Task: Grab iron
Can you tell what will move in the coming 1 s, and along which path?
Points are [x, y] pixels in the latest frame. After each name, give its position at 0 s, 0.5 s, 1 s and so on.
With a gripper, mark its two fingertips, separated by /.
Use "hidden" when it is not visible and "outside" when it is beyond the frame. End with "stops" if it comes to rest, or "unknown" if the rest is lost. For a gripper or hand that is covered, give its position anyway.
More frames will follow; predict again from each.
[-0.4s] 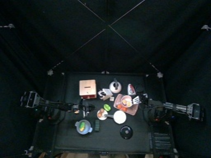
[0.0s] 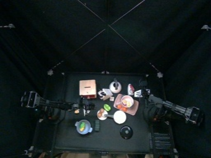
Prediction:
white slotted spatula: [141, 93] [136, 90] [136, 90]
right gripper: [140, 92]/[141, 94] [136, 89]/[136, 91] [136, 90]/[136, 92]

